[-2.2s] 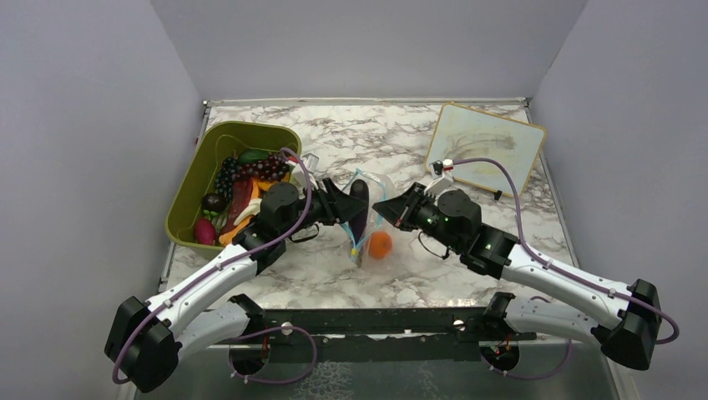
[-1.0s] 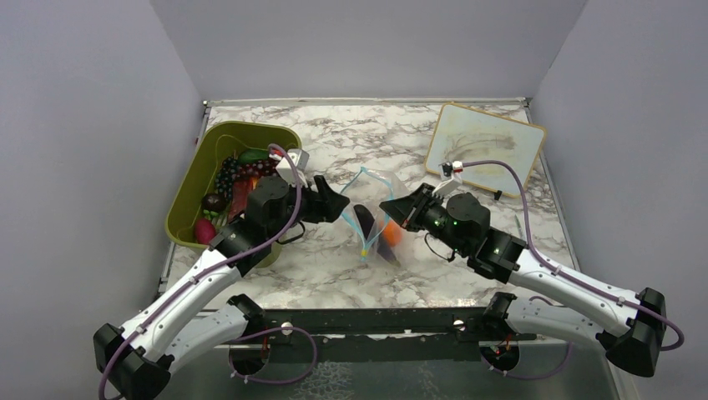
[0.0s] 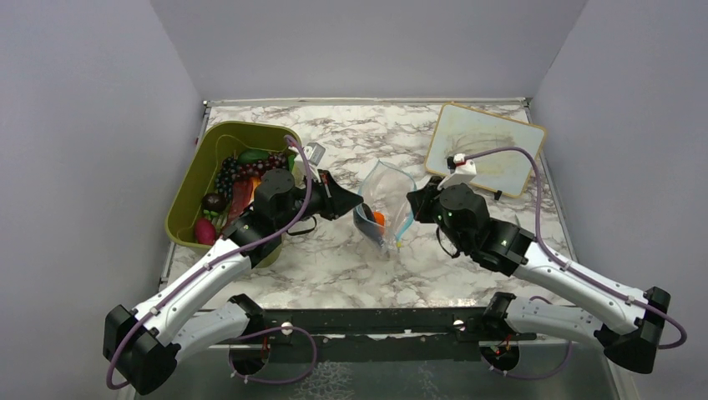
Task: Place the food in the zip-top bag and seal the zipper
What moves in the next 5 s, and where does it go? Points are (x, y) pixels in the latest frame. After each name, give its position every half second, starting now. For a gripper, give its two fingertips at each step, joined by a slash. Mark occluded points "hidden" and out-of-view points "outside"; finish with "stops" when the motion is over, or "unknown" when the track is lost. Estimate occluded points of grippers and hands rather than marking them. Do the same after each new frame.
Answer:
purple eggplant: (370, 221) (374, 224) (378, 227) (381, 228) (385, 229) stops
round orange fruit: (377, 220) (386, 223) (394, 227) (397, 228) (400, 228) (404, 230) stops
robot's left gripper: (363, 198)/(363, 198) (368, 199)/(368, 199) (360, 203)/(366, 204) (328, 181)/(352, 187) (273, 152)/(301, 143) (242, 162)/(253, 144) (242, 179)/(247, 161) (254, 177)/(261, 158) (258, 174)/(263, 158) (259, 173)/(262, 166) (255, 171)/(257, 165)
robot's right gripper: (410, 193)/(412, 193) (417, 193)/(418, 193) (409, 205)/(410, 205) (409, 206)/(410, 206) (410, 208)/(411, 208) (412, 208)/(413, 208) (411, 209)/(413, 209) (408, 208)/(409, 208) stops

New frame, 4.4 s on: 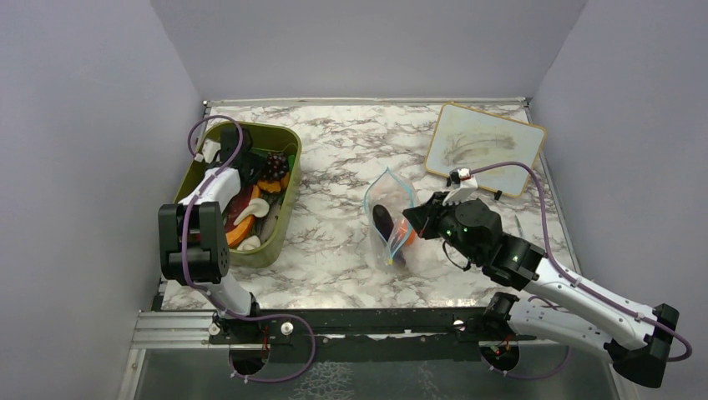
clear zip-top bag: (392, 218) (392, 218) (392, 218) (387, 221) (386, 222) (384, 222) (381, 222) (378, 221) (372, 219) (363, 216) (360, 220)
purple eggplant: (387, 232) (387, 232) (387, 232) (385, 234) (384, 235) (383, 235) (381, 235) (380, 235) (376, 235) (372, 235) (370, 239)
round orange fruit: (405, 233) (405, 233) (405, 233) (404, 234) (403, 234) (403, 234) (402, 234) (401, 234) (396, 231) (384, 225) (382, 230)
red grape bunch: (263, 167) (258, 166) (253, 166) (254, 164) (271, 154) (294, 150) (312, 167) (329, 184) (341, 201) (344, 210) (345, 214)
robot's left gripper: (259, 171)/(262, 163) (257, 173)/(259, 167) (245, 164)/(247, 158) (244, 158)/(247, 153) (260, 144)/(265, 141) (283, 138)/(288, 136) (310, 145)/(314, 144) (331, 156)/(334, 155) (343, 181)/(346, 179) (346, 188)/(349, 187) (344, 192)/(348, 191)
robot's right gripper: (405, 210)/(406, 210) (406, 210)/(407, 210) (405, 211)/(407, 210) (398, 213)/(400, 213) (396, 214)/(397, 213) (394, 214)/(395, 214) (386, 213)/(387, 213) (375, 215)/(376, 215) (367, 205)/(368, 205) (364, 203)/(366, 203) (360, 200)/(361, 200)

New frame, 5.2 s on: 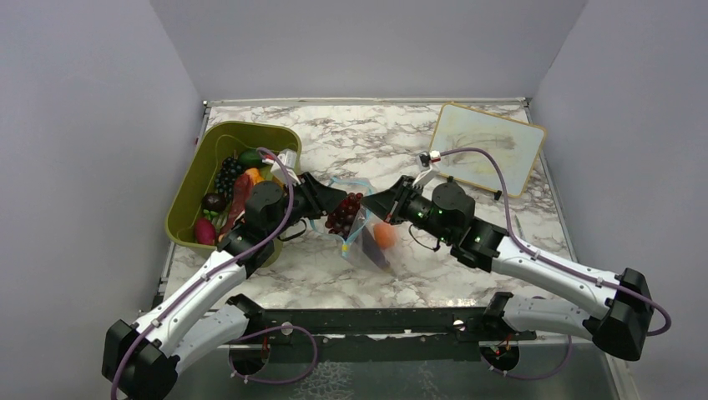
clear zip-top bag: (360, 224) (366, 224) (372, 223) (372, 219) (372, 211) (374, 211) (376, 211) stops
purple eggplant: (370, 243) (373, 245) (376, 247) (376, 238) (372, 226) stops
red grape bunch: (344, 214) (352, 218) (360, 223) (368, 225) (378, 226) (383, 229) stops
robot's left gripper: (340, 193)/(346, 192) (329, 172)/(348, 177) (322, 197)/(343, 202) (345, 189)/(345, 189) (351, 183)/(351, 183) (339, 183)/(353, 188) (300, 151)/(331, 153) (254, 146)/(277, 138) (247, 163)/(264, 157) (251, 182)/(266, 177) (255, 185)/(269, 180)
robot's right gripper: (362, 199)/(362, 199) (364, 202)/(365, 202) (371, 195)/(372, 195) (377, 201)/(378, 201) (386, 201)/(387, 201) (390, 202)/(391, 202) (392, 204)/(393, 204) (397, 204)/(398, 204) stops

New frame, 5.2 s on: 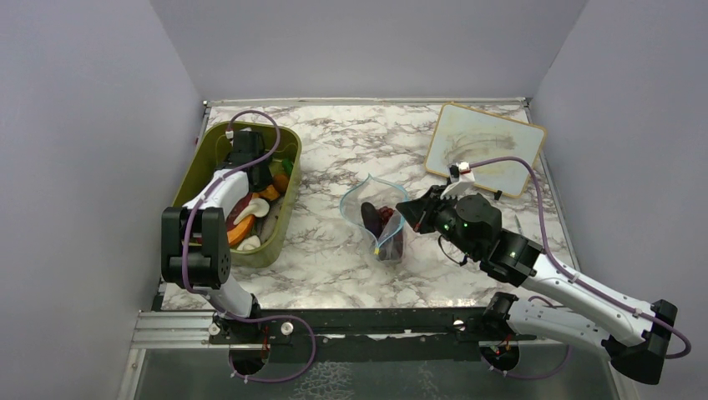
lumpy orange food piece: (265, 190) (265, 190) (264, 181) (263, 160) (302, 155) (359, 180) (370, 206) (371, 227) (370, 232) (370, 236) (372, 239)
robot's left gripper: (257, 184)/(267, 181) (259, 180)/(263, 178) (252, 169)/(256, 167) (252, 151)/(256, 149) (294, 145)/(297, 145) (356, 168)/(358, 169) (367, 188)/(373, 191) (356, 185)/(371, 194) (343, 177)/(361, 186) (305, 168)/(330, 174) (261, 164)/(287, 159)

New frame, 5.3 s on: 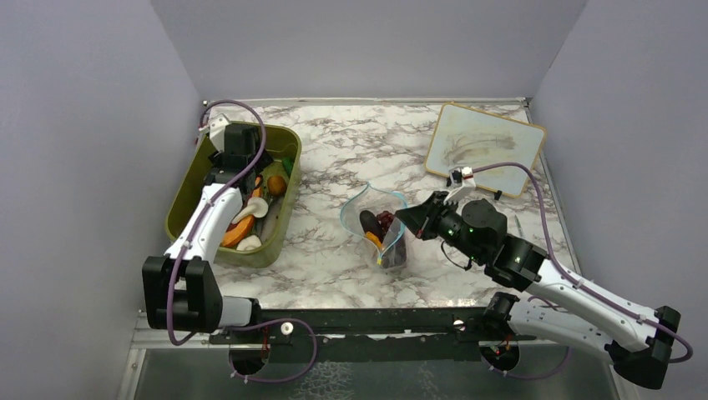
robot's left gripper: (243, 169)/(261, 155) (224, 179)/(235, 159) (200, 204)/(213, 180) (206, 212)/(221, 190) (216, 213)/(225, 199) (214, 200)/(219, 193) (203, 199)/(220, 178) (207, 203)/(225, 183) (209, 204)/(223, 190) (207, 198)/(220, 183) (213, 188)/(227, 174)

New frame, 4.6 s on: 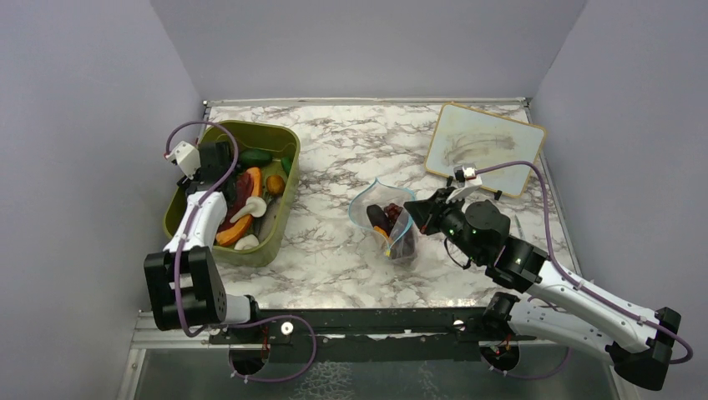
lumpy orange food piece: (381, 235) (379, 236) (378, 238) (377, 239) (376, 240) (377, 240) (378, 242) (381, 249) (385, 253) stops
dark round fruit: hidden hidden hidden (298, 154) (340, 176) (363, 198) (370, 206) (371, 223) (371, 226) stops
robot's left gripper: (206, 195)/(219, 181) (214, 185)/(228, 170) (244, 162)/(262, 154) (294, 150)/(310, 152) (329, 170)/(340, 177) (361, 198)/(371, 206) (365, 205)/(377, 213) (361, 201)/(378, 213) (347, 166)/(370, 178) (297, 146)/(327, 146) (245, 153)/(262, 139)
robot's right gripper: (406, 202)/(407, 202) (401, 202)/(402, 201) (393, 204)/(394, 204) (389, 204)/(390, 204) (384, 203)/(385, 203) (383, 203)/(384, 203) (385, 202)/(387, 202) (385, 202)/(387, 202) (388, 204)/(389, 204) (391, 205)/(392, 205) (394, 206)/(395, 205)

